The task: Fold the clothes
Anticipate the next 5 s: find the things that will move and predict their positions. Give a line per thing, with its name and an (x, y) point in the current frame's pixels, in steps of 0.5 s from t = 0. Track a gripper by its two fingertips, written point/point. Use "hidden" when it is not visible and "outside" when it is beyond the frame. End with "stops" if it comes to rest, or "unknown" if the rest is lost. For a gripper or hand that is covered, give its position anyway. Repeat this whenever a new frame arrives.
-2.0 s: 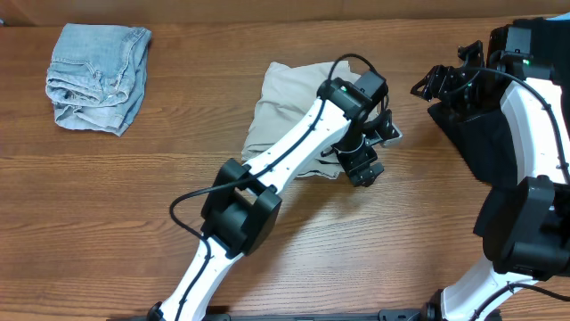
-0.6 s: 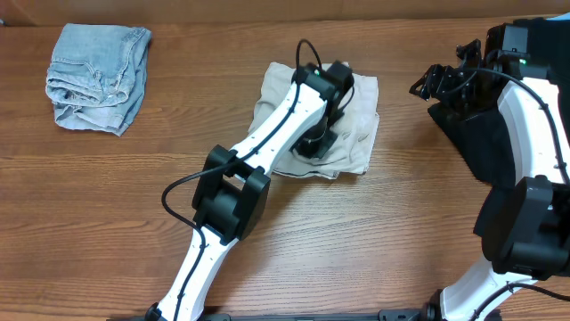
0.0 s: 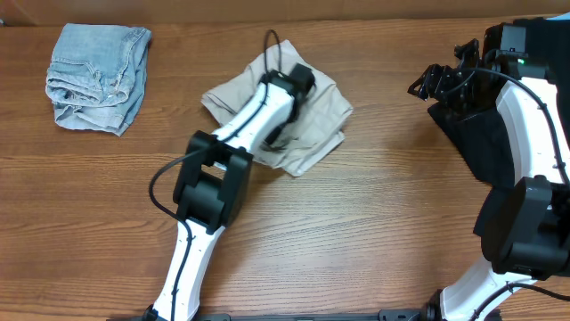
folded beige shorts: (278, 110) (275, 109) (274, 109) (274, 109) (273, 108) (271, 106) (252, 98) (240, 53) (175, 33) (65, 25) (29, 27)
robot's left gripper: (243, 126)/(243, 127) (277, 112)/(301, 134) (284, 140)/(307, 168) (282, 140)/(298, 165) (276, 140)/(297, 172) (280, 142)/(288, 154) (272, 137)/(273, 138) (240, 66)/(242, 67) (164, 32)/(166, 32) (71, 24)/(74, 24) outside
robot's right gripper: (409, 91)/(434, 106) (409, 93)/(434, 109) (409, 93)/(434, 109) (410, 93)/(435, 109) (410, 91)/(435, 107) (410, 91)/(435, 107) (409, 91)/(435, 107) (409, 91)/(436, 107) (408, 97)/(435, 114) (407, 101)/(434, 118) (407, 101)/(434, 118)

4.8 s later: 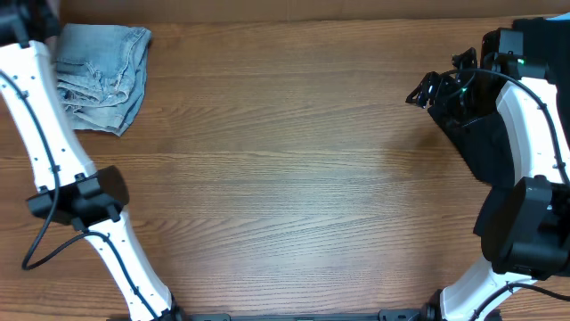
folded beige shorts: (18, 22) (47, 33) (76, 45) (93, 51) (102, 53) (111, 56) stops
robot's left gripper: (15, 27)/(18, 26) (20, 27)/(22, 26) (91, 41)/(93, 40) (130, 62)/(172, 60) (83, 27)/(104, 25) (92, 85)/(92, 85) (80, 94)/(81, 94) (24, 39)/(27, 38) (75, 106)/(76, 106) (67, 97)/(67, 97) (38, 25)/(82, 16)
robot's right gripper: (407, 101)/(434, 118) (407, 104)/(435, 122) (409, 107)/(437, 125) (408, 107)/(437, 125) (409, 104)/(437, 122) (411, 103)/(442, 121) (412, 104)/(443, 122) (412, 104)/(443, 122) (412, 105)/(443, 123) (412, 103)/(443, 121) (433, 61)/(473, 74)

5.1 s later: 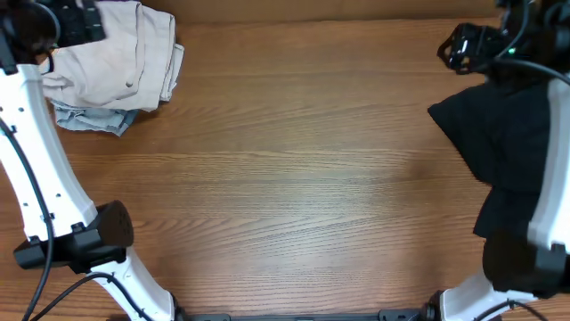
robot's left gripper: (49, 26)/(105, 16) (77, 29)/(132, 21) (77, 29)/(132, 21) (77, 29)/(132, 21) (77, 29)/(132, 21) (77, 29)/(132, 21) (77, 29)/(132, 21) (77, 29)/(132, 21) (77, 29)/(132, 21) (77, 29)/(132, 21) (82, 33)/(136, 25)
robot's right gripper: (440, 51)/(485, 62) (474, 68)/(537, 73) (471, 73)/(533, 78) (433, 42)/(500, 27) (403, 146)/(458, 128) (399, 186)/(445, 178) (411, 178)/(457, 172) (408, 181)/(451, 179) stops

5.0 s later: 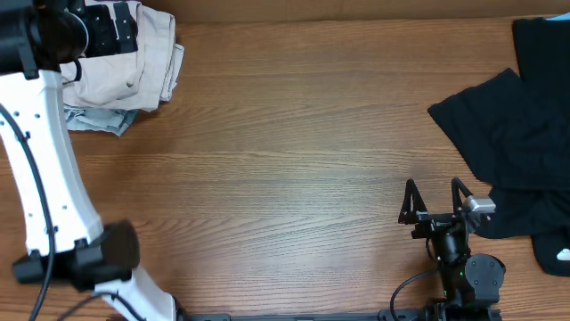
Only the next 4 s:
robot's left gripper: (82, 33)/(136, 25) (148, 48)/(199, 55) (154, 120)/(206, 132) (148, 164)/(199, 173) (147, 182)/(197, 187) (148, 187)/(197, 190) stops

